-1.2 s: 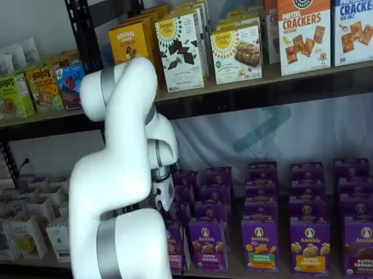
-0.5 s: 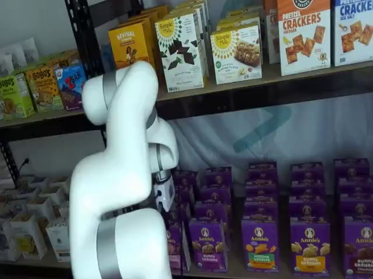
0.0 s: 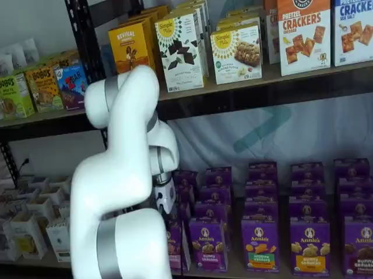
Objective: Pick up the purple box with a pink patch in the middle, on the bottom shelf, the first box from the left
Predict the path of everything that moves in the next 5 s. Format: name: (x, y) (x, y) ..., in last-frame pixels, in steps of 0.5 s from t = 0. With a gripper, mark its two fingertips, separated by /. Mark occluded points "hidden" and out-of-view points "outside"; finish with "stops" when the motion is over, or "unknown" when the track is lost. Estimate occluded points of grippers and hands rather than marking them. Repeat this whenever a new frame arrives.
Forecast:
gripper: (167, 229)/(174, 212) (169, 233)/(175, 217) (169, 238)/(176, 222) (169, 243)/(175, 226) (171, 242)/(176, 228) (173, 241)/(177, 229) (172, 242)/(176, 231) (174, 240)/(176, 232) (174, 239)/(176, 234) (175, 238)/(177, 232) (173, 236)/(175, 230)

